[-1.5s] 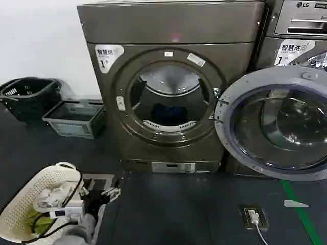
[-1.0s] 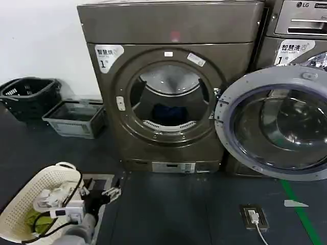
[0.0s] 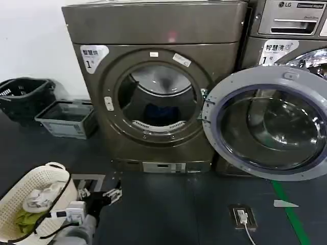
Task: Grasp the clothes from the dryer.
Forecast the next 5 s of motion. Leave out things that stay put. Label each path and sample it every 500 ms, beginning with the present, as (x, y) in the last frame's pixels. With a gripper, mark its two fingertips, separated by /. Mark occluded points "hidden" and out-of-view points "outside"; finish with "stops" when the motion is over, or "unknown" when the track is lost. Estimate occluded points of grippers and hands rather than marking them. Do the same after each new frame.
dark blue garment: (161, 114) (158, 114) (155, 114) (152, 115) (151, 116) (149, 117) (149, 121) (148, 126) (146, 130) (144, 135) (142, 140)

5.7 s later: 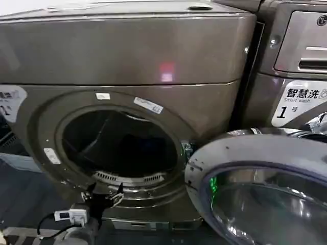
dark blue garment: (141, 149) (138, 155) (134, 162) stops
black two-finger gripper: (96, 182)/(122, 183) (97, 183)/(122, 184) (97, 185)/(123, 186) (105, 175)/(128, 177) (113, 159)/(134, 161) (121, 147)/(139, 152) (125, 143)/(140, 151) (124, 145)/(139, 153) (120, 150)/(135, 159) (118, 157)/(132, 164) (118, 160)/(133, 167)

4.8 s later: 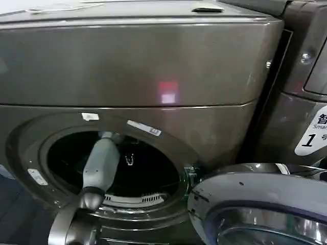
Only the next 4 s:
dark blue garment: (135, 161) (135, 161) (135, 161) (134, 161) (134, 160) (134, 157) (133, 151) (132, 148) (131, 149)
black two-finger gripper: (118, 160)/(132, 166) (118, 161)/(133, 168) (119, 161)/(132, 167) (125, 163)/(129, 165) (126, 162)/(129, 163) (127, 155)/(129, 157) (126, 147)/(129, 148) (127, 140)/(130, 141) (128, 136)/(131, 137)

